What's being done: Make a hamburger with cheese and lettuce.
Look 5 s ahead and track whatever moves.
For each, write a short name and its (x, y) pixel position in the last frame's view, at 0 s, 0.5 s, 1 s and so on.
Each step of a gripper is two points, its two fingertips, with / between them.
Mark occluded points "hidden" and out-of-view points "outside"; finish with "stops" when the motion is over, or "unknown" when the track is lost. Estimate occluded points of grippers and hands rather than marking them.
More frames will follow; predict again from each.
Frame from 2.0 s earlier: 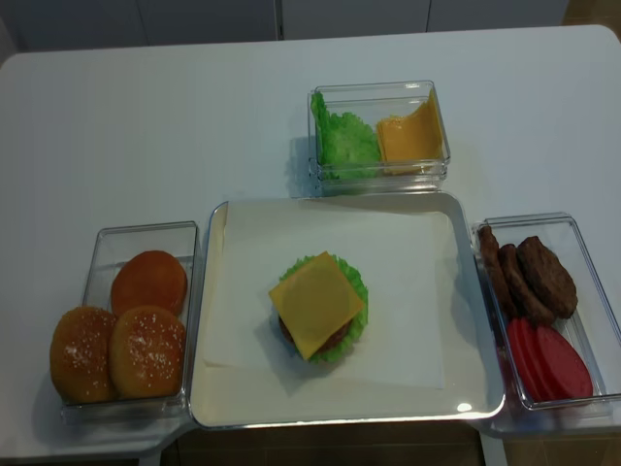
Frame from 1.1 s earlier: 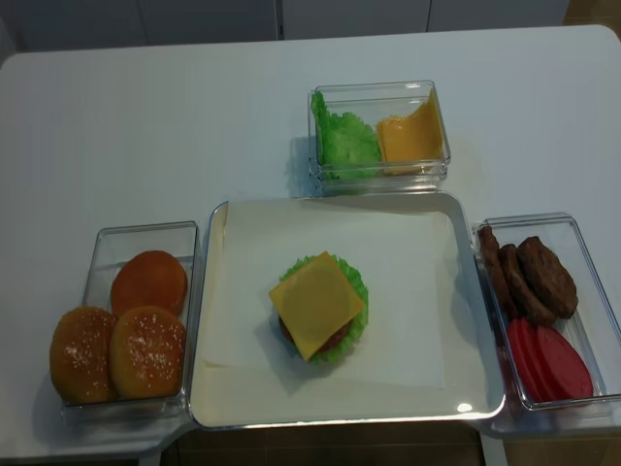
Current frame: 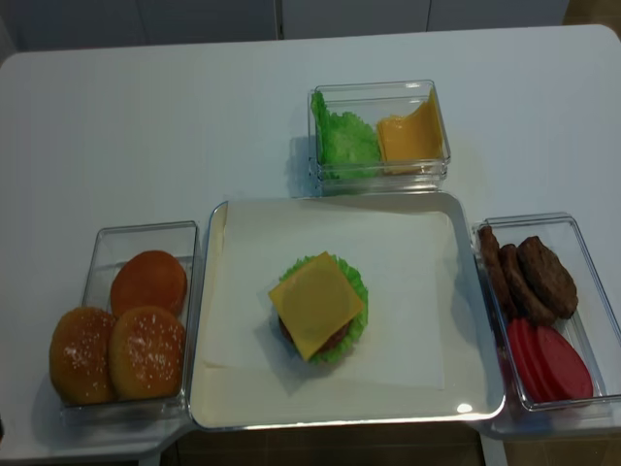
black robot gripper: outside (72, 344)/(53, 367) (78, 292)/(56, 306) (65, 303)/(29, 318) (69, 317)/(28, 332) (79, 323)/(41, 338) (88, 319)/(52, 336) (90, 326)/(55, 343) (91, 334)/(57, 352) (91, 341)/(60, 358) (86, 342)/(62, 353)

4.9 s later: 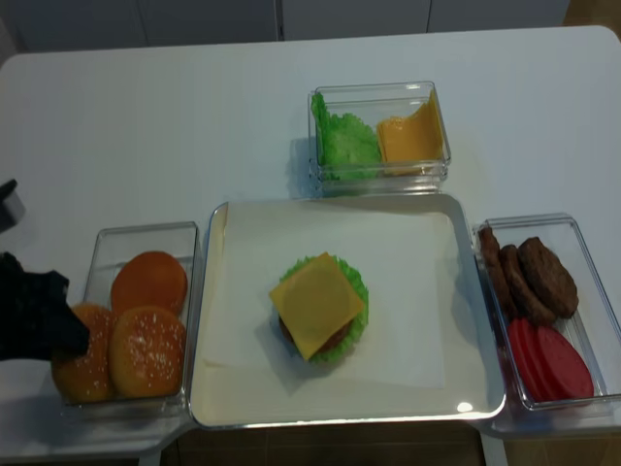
sesame top bun: (84, 353) (79, 352) (82, 347) (74, 313) (67, 280) (142, 266) (218, 252) (289, 246) (320, 259) (330, 280) (324, 273)
black robot gripper: (87, 343)/(64, 353) (80, 341)/(58, 352) (83, 334)/(61, 345) (74, 303)/(52, 314) (64, 272)/(43, 283) (138, 256)/(117, 269) (212, 241)/(190, 254) (280, 232)/(260, 247) (311, 240)/(291, 257) (320, 258)/(300, 274) (314, 252)/(294, 268)

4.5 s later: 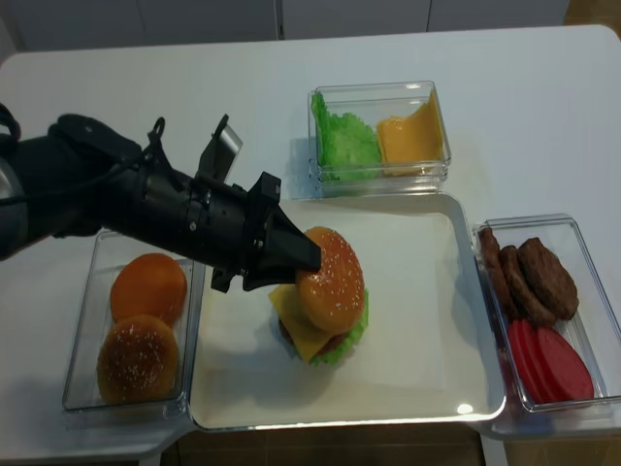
sesame top bun: (330, 281) (324, 273) (318, 265) (318, 265) (319, 268) (320, 274) (319, 280) (320, 282) (319, 284) (313, 289) (312, 290)
black robot gripper: (320, 259)/(300, 275) (313, 251)/(294, 268) (306, 244)/(288, 261) (307, 244)/(288, 261) (309, 247)/(291, 263) (310, 253)/(292, 268) (310, 258)/(292, 273) (310, 260)/(292, 276) (310, 263)/(291, 279) (305, 272)/(285, 292) (307, 275)/(285, 294)

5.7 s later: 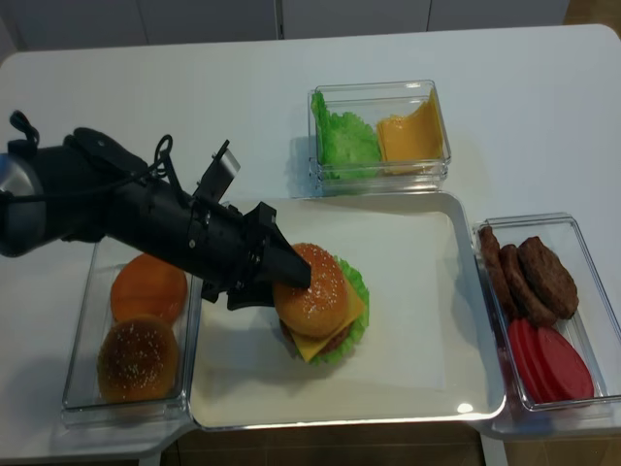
black robot gripper: (310, 279)/(284, 298) (304, 275)/(279, 296) (300, 271)/(275, 293) (299, 265)/(275, 286) (302, 252)/(278, 271) (306, 276)/(281, 290) (307, 280)/(282, 293) (303, 272)/(272, 284) (308, 278)/(277, 292) (298, 257)/(267, 272) (228, 214)/(196, 232)

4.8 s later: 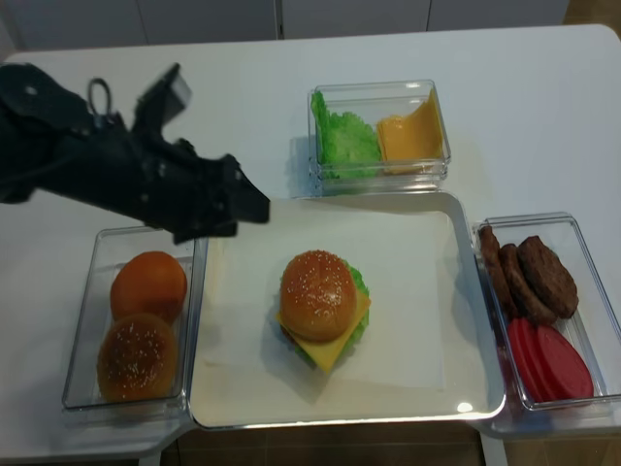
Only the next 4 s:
black robot gripper: (269, 213)/(237, 228) (142, 217)/(108, 240) (56, 275)/(28, 307) (23, 366)/(0, 403) outside outside outside outside outside

